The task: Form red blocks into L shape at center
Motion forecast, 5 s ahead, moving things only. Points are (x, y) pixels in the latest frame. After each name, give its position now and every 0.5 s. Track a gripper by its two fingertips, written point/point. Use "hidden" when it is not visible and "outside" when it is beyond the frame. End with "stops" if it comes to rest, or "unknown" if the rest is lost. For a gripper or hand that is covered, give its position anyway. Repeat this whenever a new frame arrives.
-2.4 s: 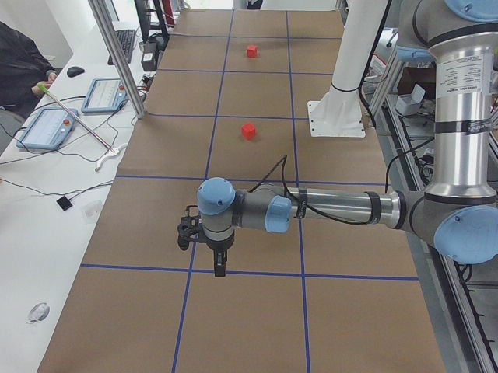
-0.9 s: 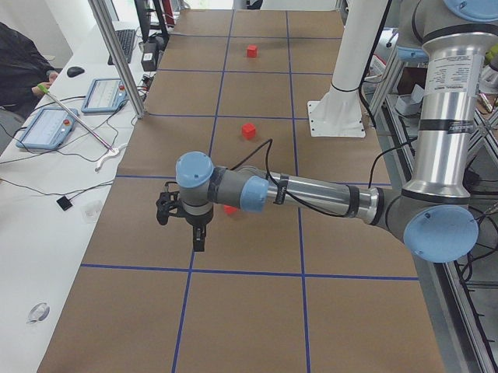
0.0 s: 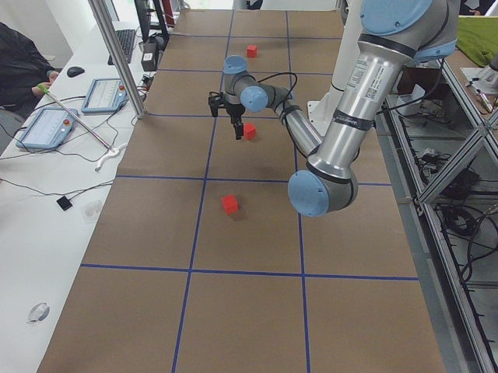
red cube block: (248, 131) (248, 131) (248, 131) (248, 131) (248, 131) (248, 131) (248, 131) (246, 128) (243, 121) (239, 114) (238, 112)
robot's left gripper: (238, 139)/(233, 124) (248, 121)/(242, 108) (248, 126)/(243, 114) (253, 132)/(247, 121) (253, 134)/(248, 123) (253, 135)/(248, 124) (252, 134)/(248, 126) (250, 129)/(247, 123) (243, 122)/(242, 115) (240, 116)/(241, 109) (240, 113)/(241, 106)

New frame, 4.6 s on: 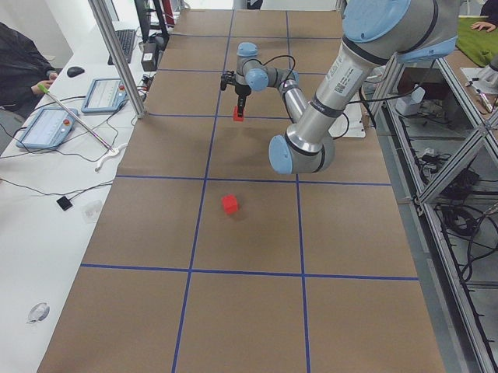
robot's left gripper: (240, 114)/(241, 107) (240, 113)/(241, 107) (239, 113)/(240, 107) (237, 114)/(239, 108) (238, 114)/(238, 107) (238, 113)/(238, 102) (227, 104)/(227, 92) (203, 98)/(203, 85) (188, 99)/(187, 85) (185, 104)/(184, 89) (185, 105)/(184, 90)
robot's right gripper: (249, 5)/outside (249, 5)/outside (249, 5)/outside (249, 5)/outside (250, 5)/outside (249, 5)/outside (246, 4)/outside (242, 11)/(243, 5) (237, 29)/(240, 22) (242, 38)/(243, 31) (246, 44)/(247, 38)

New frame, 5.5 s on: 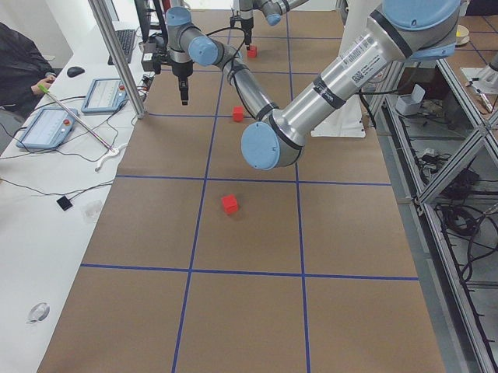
robot's left gripper: (185, 105)/(184, 90) (185, 105)/(184, 90) (185, 104)/(184, 89) (185, 103)/(185, 88) (186, 106)/(185, 91) (186, 105)/(185, 91) (186, 106)/(186, 91) (187, 108)/(186, 93) (186, 121)/(187, 106) (186, 128)/(187, 112) (185, 129)/(186, 113)
robot's right gripper: (249, 49)/(250, 42) (251, 51)/(252, 44) (252, 52)/(254, 45) (251, 53)/(253, 47) (251, 55)/(252, 51) (247, 51)/(249, 47) (237, 50)/(238, 46) (228, 58)/(229, 54) (221, 74)/(221, 69) (221, 83)/(221, 77) (241, 92)/(241, 86)

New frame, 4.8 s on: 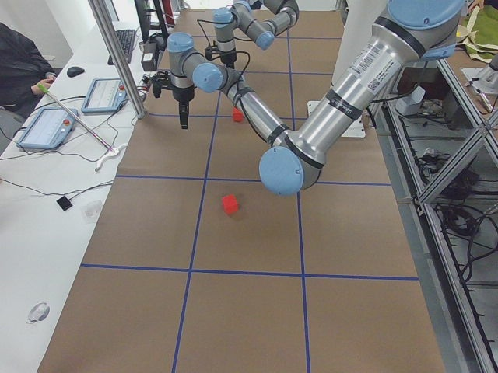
robot's right gripper: (234, 87)/(234, 81) (255, 102)/(255, 96) (261, 109)/(260, 102) (259, 111)/(258, 105) (255, 111)/(255, 104) (252, 114)/(252, 108) (247, 112)/(248, 106) stops

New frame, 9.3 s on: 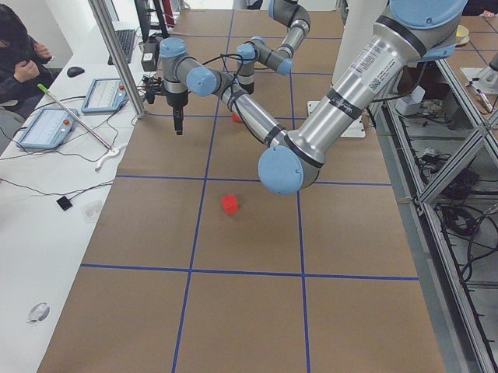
robot's left gripper: (180, 134)/(180, 119) (180, 134)/(180, 119) (180, 134)/(180, 119) (180, 134)/(180, 119) (180, 134)/(180, 119) (179, 134)/(180, 119) (185, 150)/(187, 133) (202, 186)/(203, 168) (219, 206)/(216, 187) (229, 206)/(225, 189) (230, 209)/(226, 192)
robot's right gripper: (247, 115)/(247, 109) (246, 115)/(247, 108) (246, 115)/(246, 108) (245, 115)/(246, 106) (244, 115)/(245, 105) (239, 107)/(240, 97) (230, 88)/(233, 78) (221, 64)/(223, 54) (219, 54)/(219, 44) stops

